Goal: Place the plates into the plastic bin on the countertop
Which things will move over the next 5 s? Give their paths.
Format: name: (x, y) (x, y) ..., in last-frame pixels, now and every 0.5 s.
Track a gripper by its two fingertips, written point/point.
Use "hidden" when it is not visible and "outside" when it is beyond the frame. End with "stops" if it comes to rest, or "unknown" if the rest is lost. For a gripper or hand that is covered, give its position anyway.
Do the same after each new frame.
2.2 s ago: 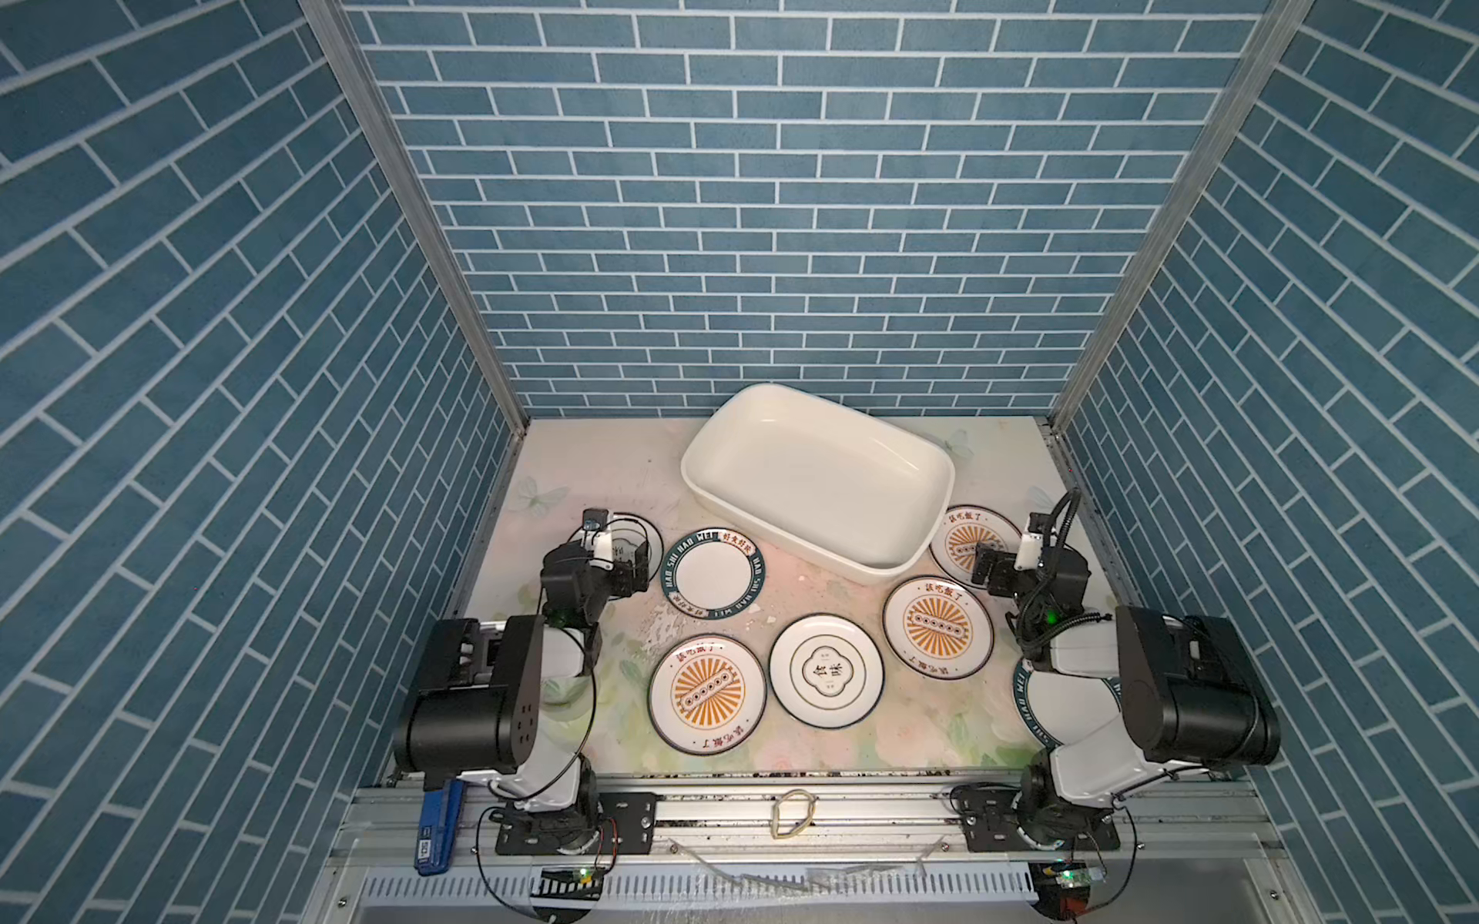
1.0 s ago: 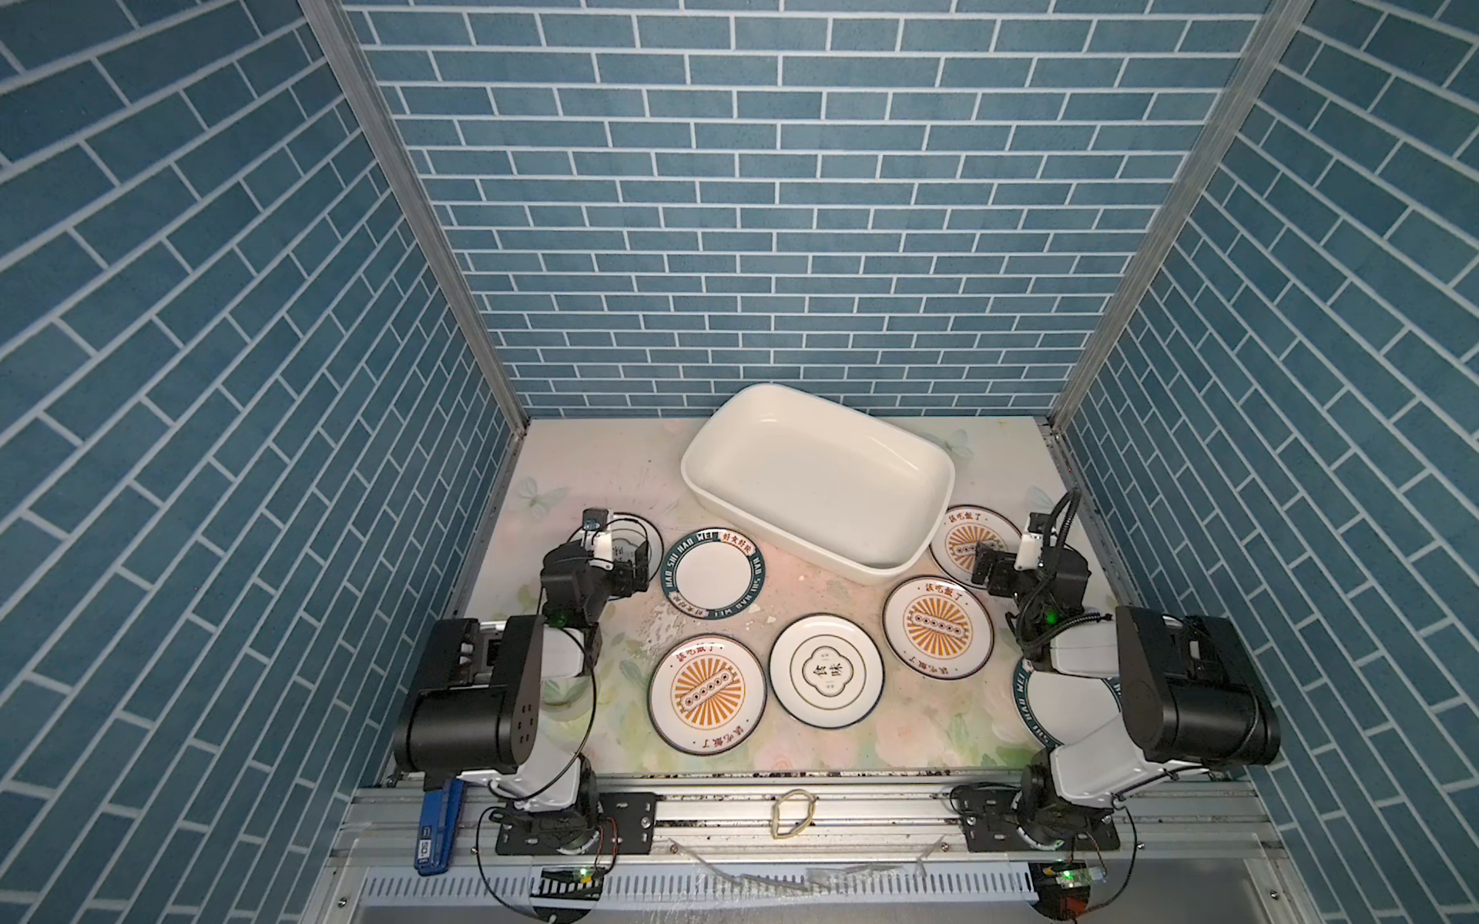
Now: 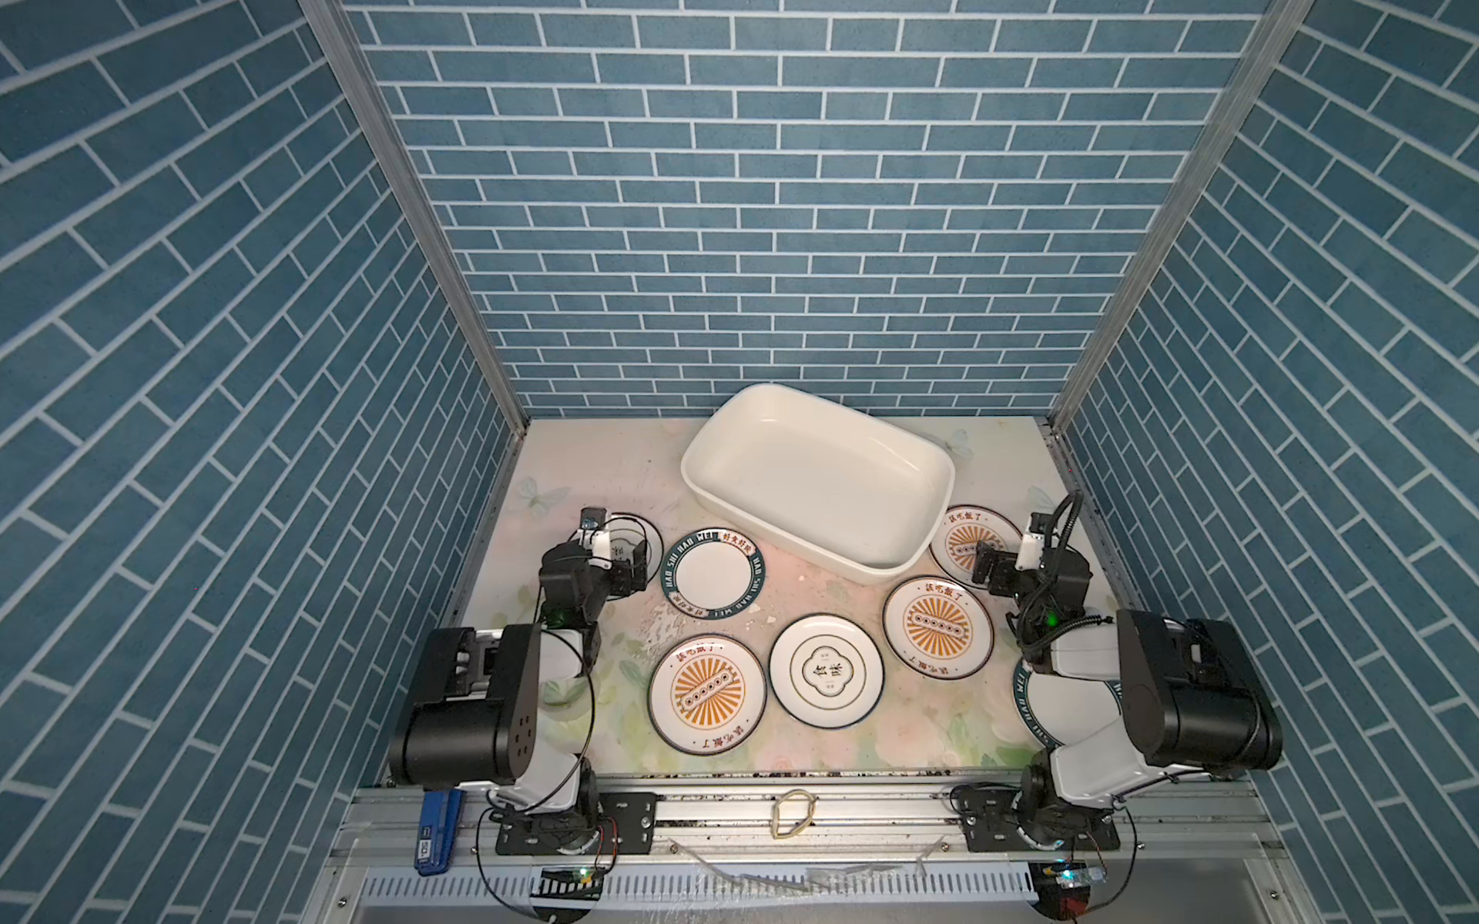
green-rimmed white plate: (1075, 702) (1075, 702) (1075, 702) (1075, 702) (1075, 702) (1075, 702) (1071, 699) (1065, 692) (1057, 681) (1048, 671) (1047, 661)
robot's left gripper: (588, 540)/(643, 544) (579, 510)/(637, 518) (581, 493)/(640, 510) (589, 506)/(645, 528) (600, 517)/(654, 539) (602, 522)/(656, 544) stops
robot's right gripper: (981, 544)/(1034, 550) (1007, 515)/(1065, 528) (1005, 525)/(1054, 552) (1061, 605)/(1115, 653) (1108, 662)/(1155, 724) (1112, 696)/(1143, 764) (1110, 700)/(1129, 766) (1100, 687)/(1119, 748) (1090, 677)/(1107, 732) (1081, 671)/(1096, 722) (1075, 664)/(1088, 711)

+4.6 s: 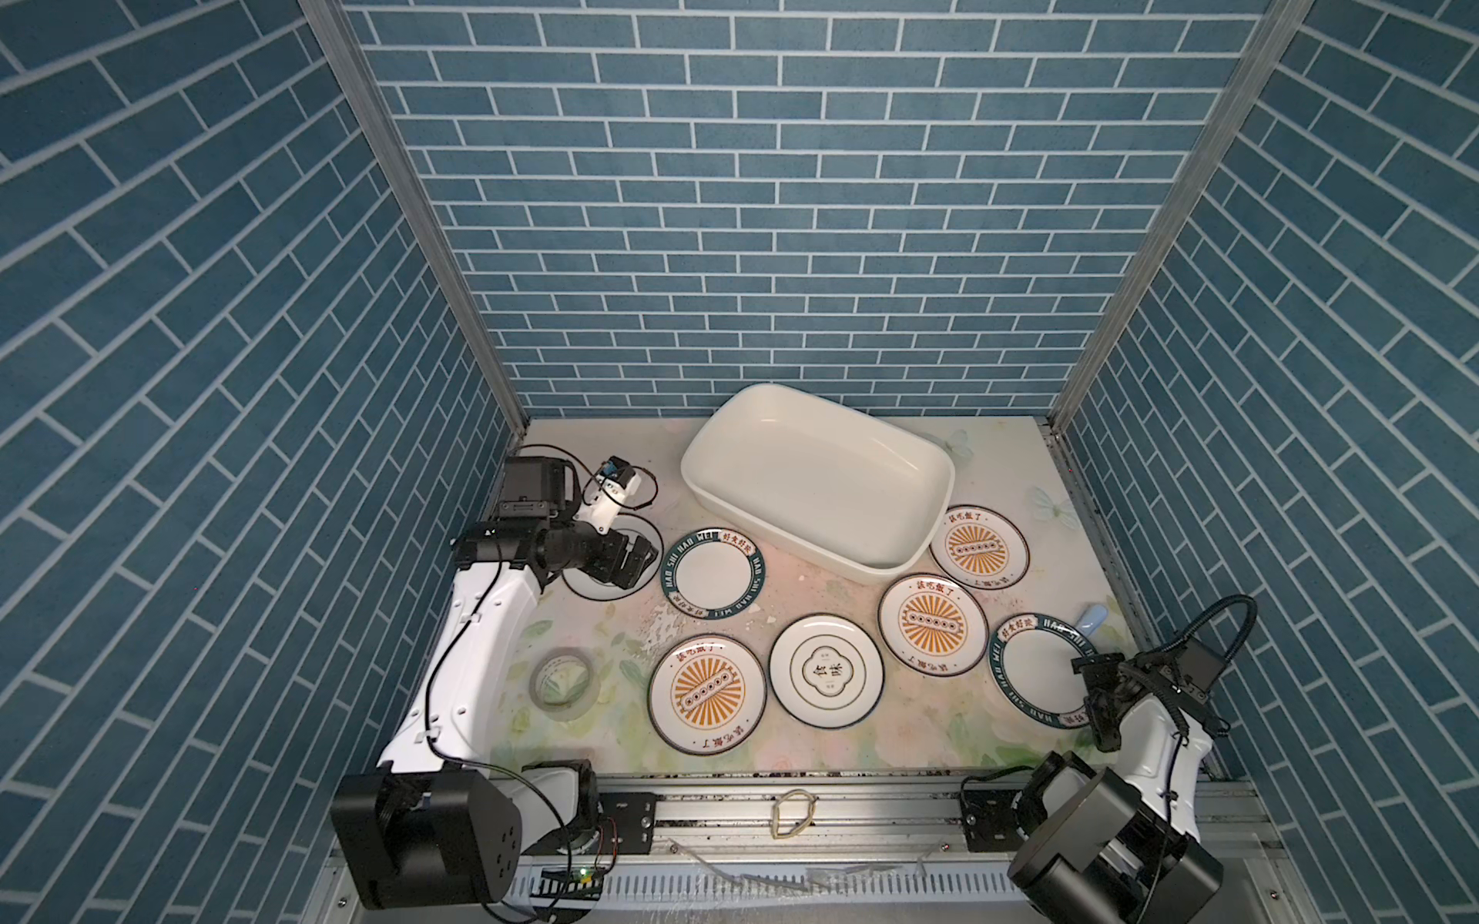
green-rimmed white plate: (1047, 670) (1047, 658) (1047, 656) (1047, 652) (1047, 644) (1047, 640) (1044, 632) (1040, 625) stops
robot's left gripper: (605, 529)/(656, 556) (605, 529)/(656, 556) (608, 530)/(659, 555) (641, 534)/(687, 558) (678, 538)/(718, 567) (682, 534)/(722, 565) (681, 534)/(722, 563) (682, 533)/(722, 562) (681, 533)/(722, 562) stops
robot's right gripper: (1080, 669)/(1095, 719) (1074, 663)/(1087, 709) (1071, 661)/(1084, 708) (1067, 659)/(1080, 706) (1063, 660)/(1072, 694) (1062, 662)/(1069, 692) (1057, 671)/(1060, 687) (1056, 673)/(1057, 679) (1054, 663)/(1055, 667) stops

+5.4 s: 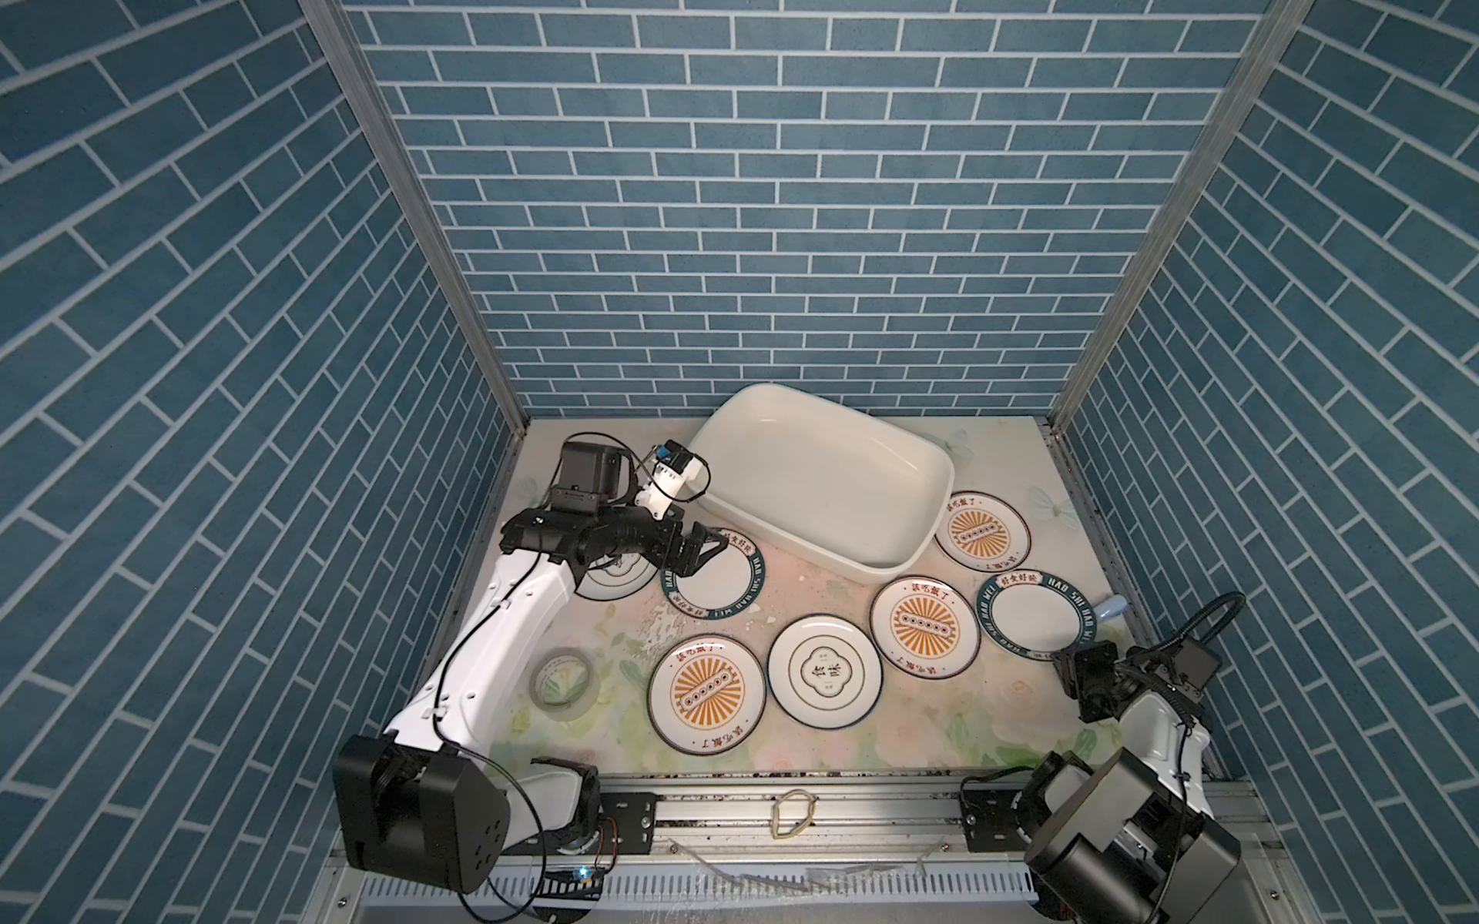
green-rimmed white plate: (1035, 614) (1033, 617) (1035, 613) (1042, 603) (1055, 582) (1041, 535) (964, 478) (858, 449) (786, 449) (768, 456) (763, 461)
robot's left gripper: (684, 515)/(727, 543) (688, 506)/(730, 535) (690, 506)/(731, 533) (691, 507)/(732, 533) (689, 497)/(731, 524) (687, 492)/(730, 519) (685, 481)/(729, 507) stops
robot's right gripper: (1053, 656)/(1053, 658) (1049, 659)/(1049, 661) (1056, 652)/(1056, 653) (1063, 644)/(1064, 646) (1082, 625)/(1082, 627) (1069, 571)/(1070, 572) (1003, 512)/(1004, 513) (883, 459)/(884, 460) (818, 462)/(819, 463) (800, 470)/(801, 471) (794, 477)/(795, 478)

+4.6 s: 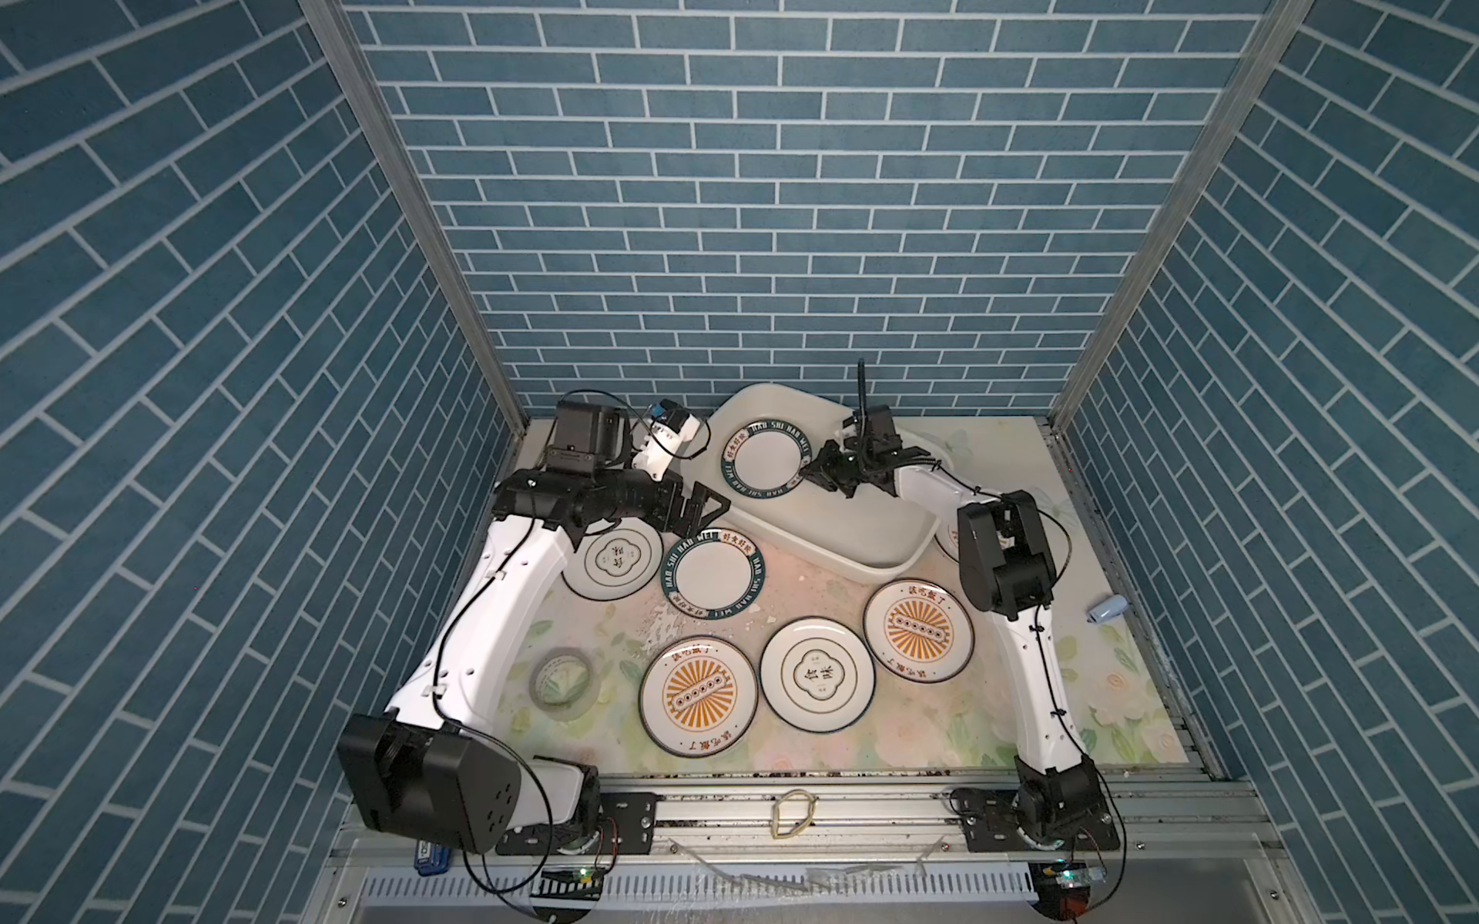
robot's right gripper: (798, 471)/(799, 472) (793, 475)/(795, 477) (789, 468)/(794, 474) (794, 477)/(803, 486) (820, 440)/(833, 449) (958, 480)/(970, 494) (983, 576)/(995, 594) (993, 579)/(999, 596) (993, 576)/(998, 593) (995, 568)/(998, 583) (999, 557)/(1002, 571)

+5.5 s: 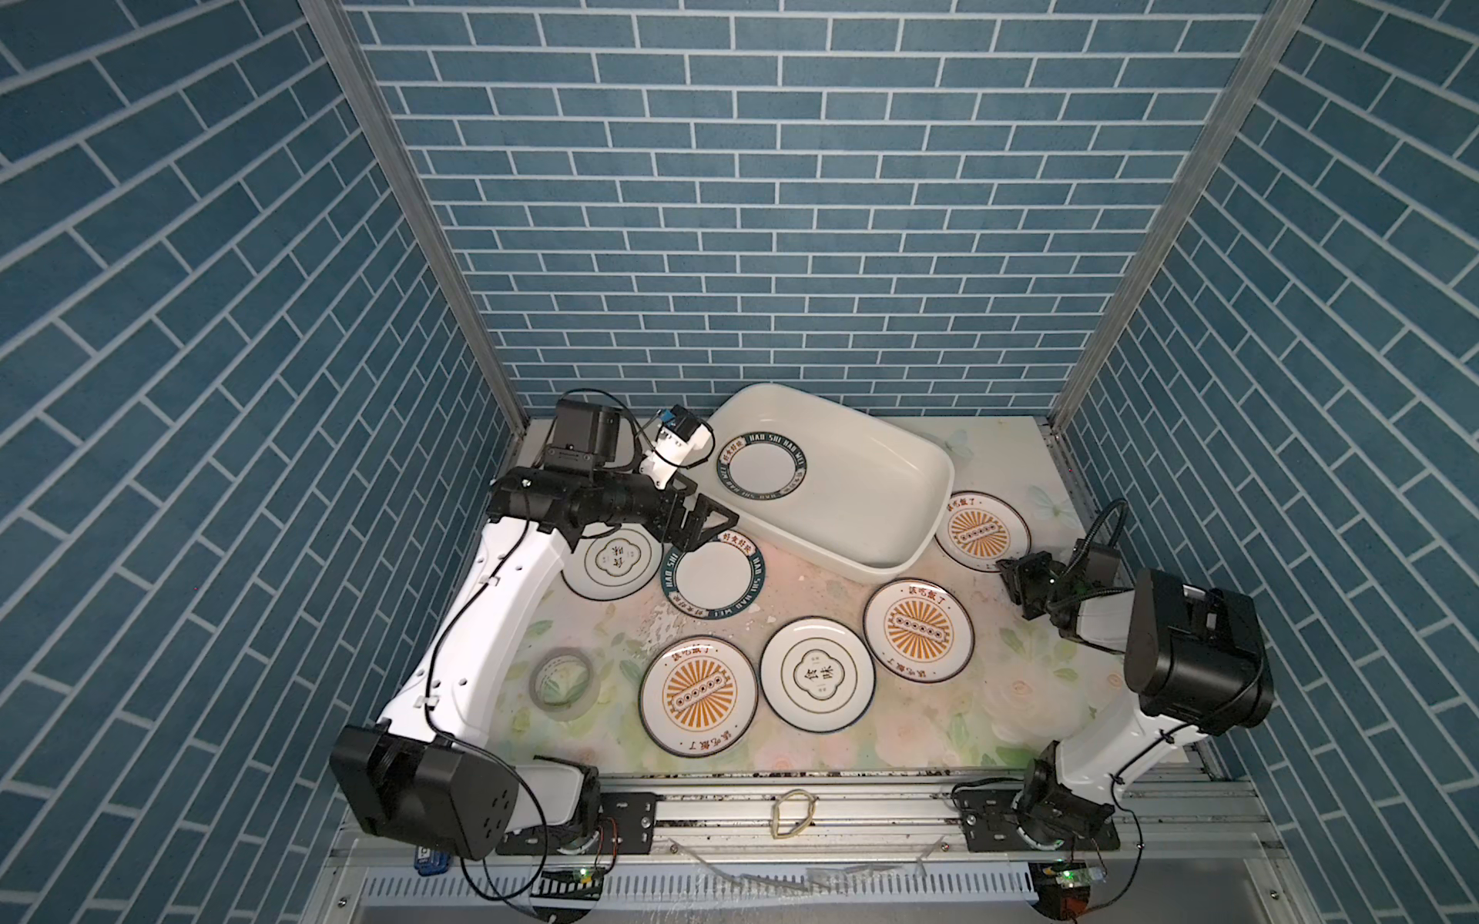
orange sunburst plate: (982, 531) (983, 530) (987, 530) (1008, 529) (1017, 535) (1026, 538) (1027, 536) (1030, 524) (983, 477) (902, 440) (814, 437)
robot's left gripper: (697, 488)/(736, 519) (697, 488)/(736, 519) (696, 488)/(736, 519) (695, 487)/(735, 518) (695, 487)/(735, 518) (694, 485)/(734, 516) (686, 490)/(728, 525) (685, 491)/(728, 524) (683, 462)/(727, 496) (684, 468)/(728, 496) (687, 461)/(732, 486)
robot's right gripper: (1000, 563)/(1001, 570) (1001, 564)/(1002, 567) (1008, 564)/(1008, 566) (1032, 561)/(1032, 563) (1045, 569)/(1045, 571) (1059, 567)/(1060, 569) (1058, 578)/(1059, 579) (1066, 557)/(1067, 559) (1031, 504)/(1032, 506) (940, 453)/(941, 454) (843, 443)/(844, 443)

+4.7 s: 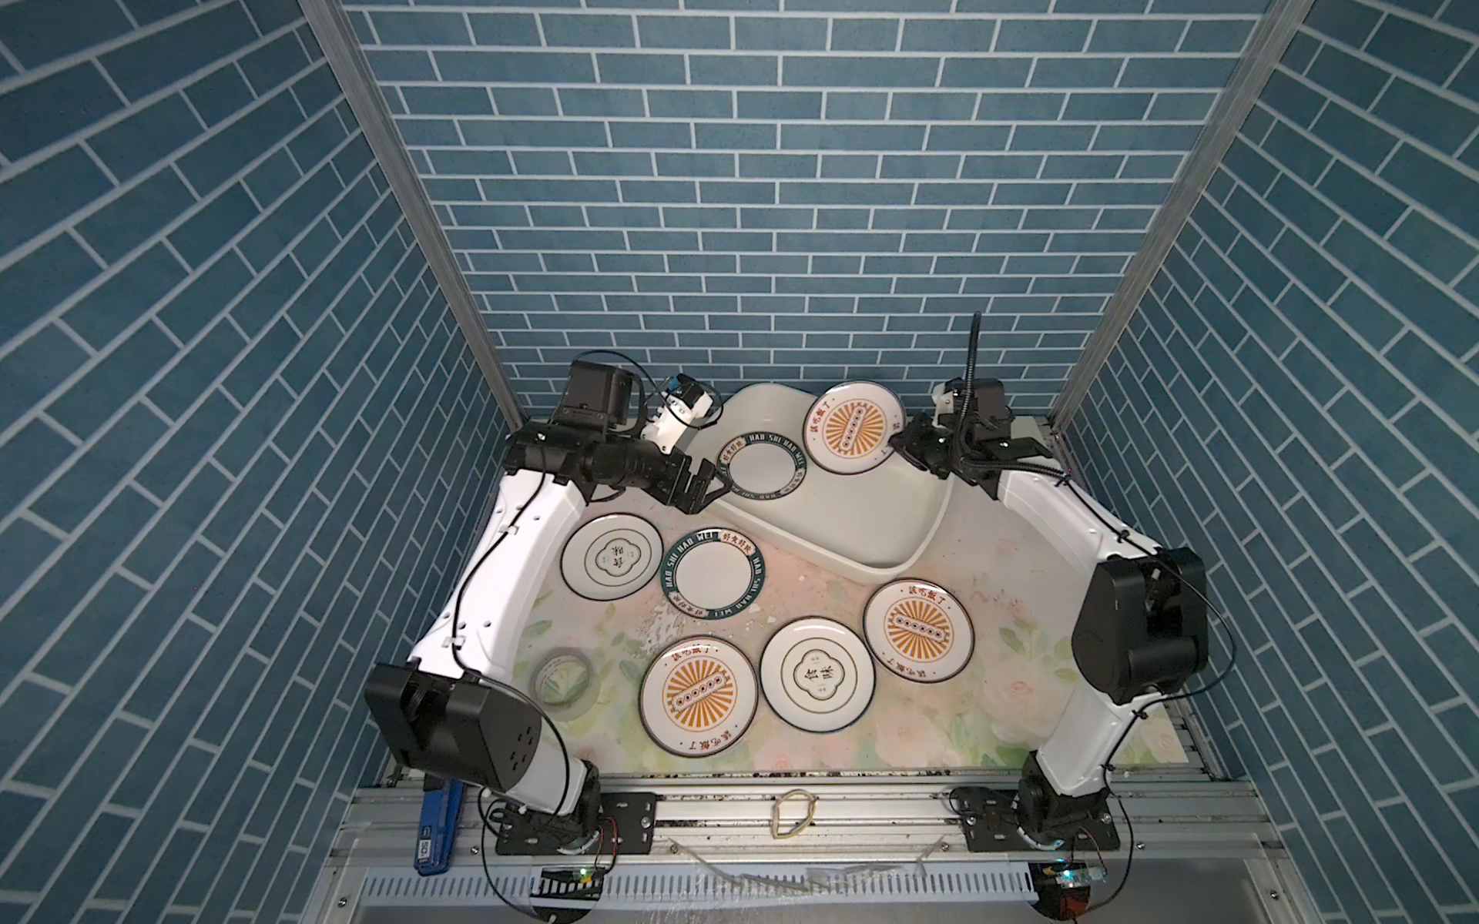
orange sunburst plate: (853, 427) (781, 446) (774, 447) (768, 451) (764, 457) stops
robot's right gripper: (889, 439)/(890, 440) (817, 451)/(818, 452) (803, 457)/(804, 458) (799, 461)/(800, 462) (793, 462)/(794, 463) (792, 463)/(796, 467) (792, 468)/(799, 474) (793, 468)/(801, 474) (795, 471)/(803, 476) (800, 461)/(809, 467) (888, 455)/(898, 460)

